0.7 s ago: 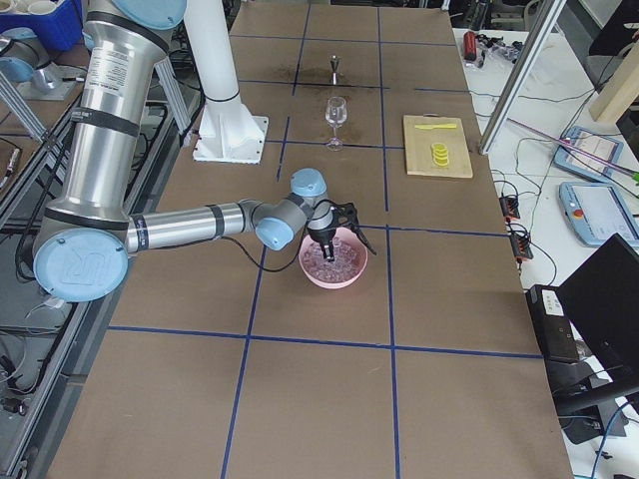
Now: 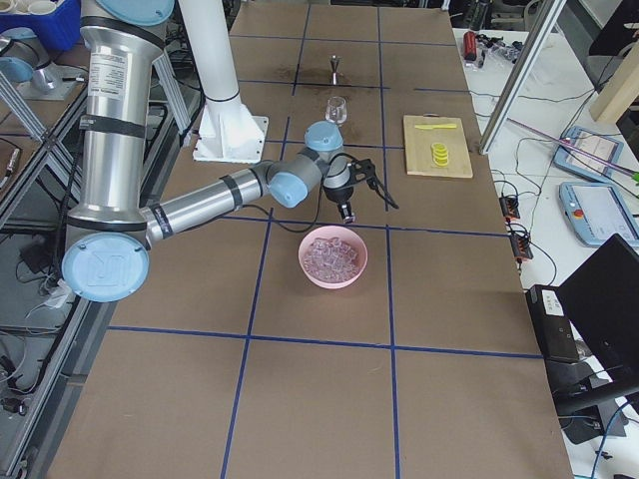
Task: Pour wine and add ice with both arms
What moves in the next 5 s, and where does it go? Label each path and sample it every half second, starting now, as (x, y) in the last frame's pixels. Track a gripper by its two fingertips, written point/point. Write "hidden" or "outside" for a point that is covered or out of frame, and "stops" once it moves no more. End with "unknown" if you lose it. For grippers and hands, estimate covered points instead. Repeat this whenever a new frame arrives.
clear ice cube: (348, 220) (353, 169) (350, 128) (338, 109) (336, 104) (334, 100) (337, 104) (339, 108) hidden hidden hidden
robot's right gripper: (348, 216)/(349, 221) (361, 165)/(362, 169) (347, 126)/(348, 130) (338, 105)/(338, 108) (335, 97)/(335, 101) (334, 99)/(334, 103) (332, 92)/(333, 104) (340, 95)/(341, 111) (361, 127)/(368, 145) (370, 187)/(385, 208) (360, 263)/(379, 291)

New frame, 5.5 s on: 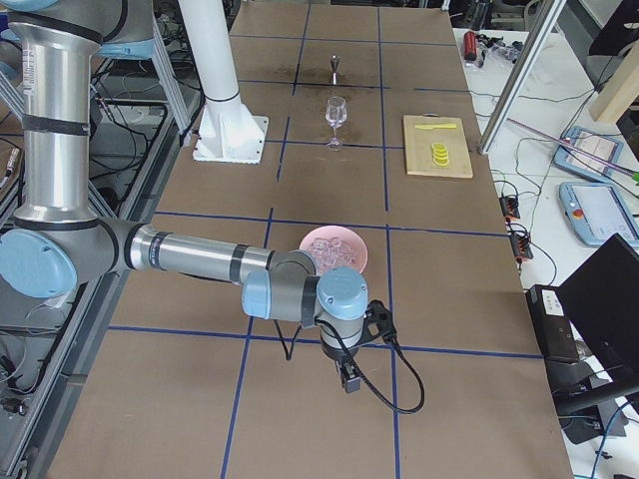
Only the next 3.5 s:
robot's right gripper: (333, 346)/(347, 382) (327, 356)/(334, 395) (307, 369)/(310, 409) (322, 354)/(326, 392) (333, 343)/(335, 380) stops

